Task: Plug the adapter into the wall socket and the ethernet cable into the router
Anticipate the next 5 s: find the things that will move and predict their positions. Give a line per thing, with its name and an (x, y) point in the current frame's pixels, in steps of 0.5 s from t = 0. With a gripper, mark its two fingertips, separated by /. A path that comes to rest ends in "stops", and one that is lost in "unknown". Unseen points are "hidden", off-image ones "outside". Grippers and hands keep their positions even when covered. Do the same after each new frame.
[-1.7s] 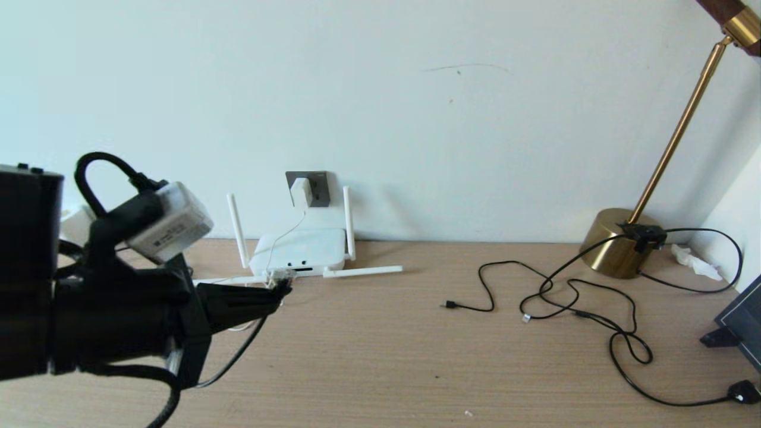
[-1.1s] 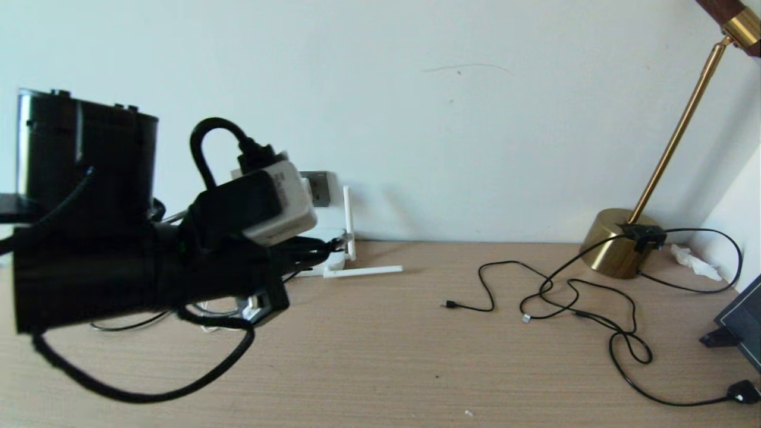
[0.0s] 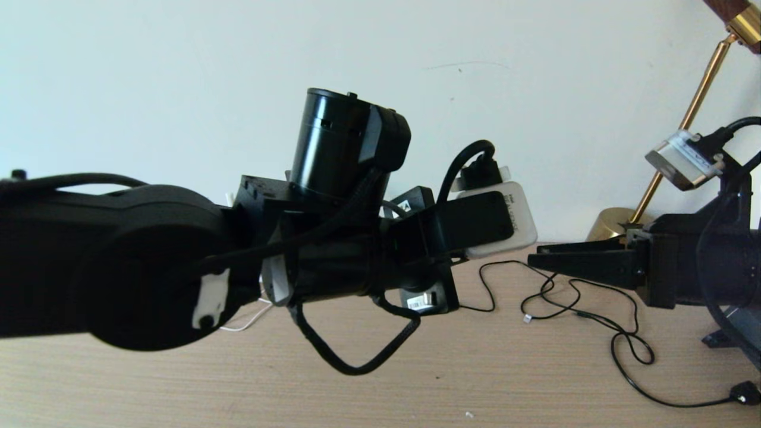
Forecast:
black ethernet cable: (321, 256) (330, 253) (345, 252) (354, 252) (357, 252) (360, 252) (362, 252) (350, 249) (335, 246) (331, 241) (339, 236)
robot's left gripper: (456, 234)/(457, 238) (469, 238)/(470, 242) (479, 242)/(480, 246) (488, 244)/(489, 248) (490, 244)/(491, 248) (492, 243)/(493, 247) (493, 239)/(498, 258) (474, 194)/(493, 262) (451, 167)/(475, 259) (475, 156)/(495, 265) (460, 122)/(481, 233)
robot's right gripper: (532, 239)/(541, 231) (530, 251)/(541, 235) (526, 236)/(539, 222) (520, 239)/(535, 226) (518, 241)/(530, 230) (523, 242)/(523, 242) (522, 244)/(523, 243) (539, 233)/(539, 233) (536, 205)/(535, 210) (516, 186)/(514, 193) (518, 167)/(516, 175)

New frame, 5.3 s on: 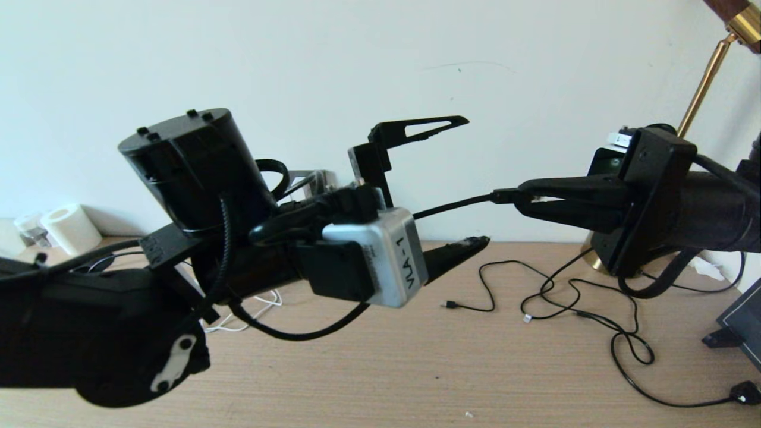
black ethernet cable: (345, 232) (345, 233) (345, 234) (345, 236) (340, 239) (336, 242) (322, 243) (281, 239) (250, 265) (223, 305) (196, 345)
robot's left gripper: (450, 119)/(471, 228) (457, 129)/(475, 237) (472, 135)/(488, 247) (481, 141)/(496, 253) (491, 186)/(496, 225) (496, 205)/(497, 213) (491, 213)/(492, 221) (438, 174)/(442, 180) (351, 201)/(355, 201) (290, 255)/(295, 254) (258, 301)/(262, 301)
robot's right gripper: (523, 172)/(521, 180) (529, 171)/(527, 179) (528, 175)/(526, 182) (526, 180)/(524, 187) (518, 192)/(516, 199) (514, 197)/(512, 204) (519, 175)/(505, 225) (612, 105)/(569, 189) (677, 216)/(715, 228) outside outside

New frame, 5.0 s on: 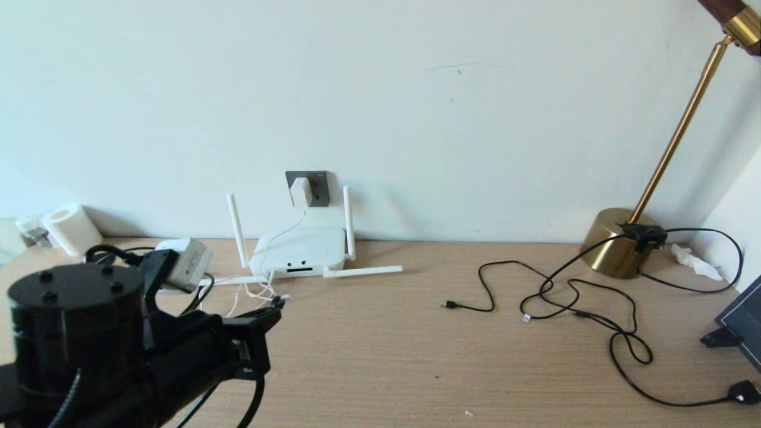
black ethernet cable: (196, 345) (198, 345) (200, 345) (191, 345) (188, 340) (190, 327) stops
robot's left gripper: (258, 301)/(262, 301) (263, 308)/(268, 308) (267, 304)/(271, 304) (216, 321)/(222, 321) (260, 313)/(265, 312) (286, 288)/(290, 287) (274, 281)/(278, 280) (275, 289)/(278, 288) stops

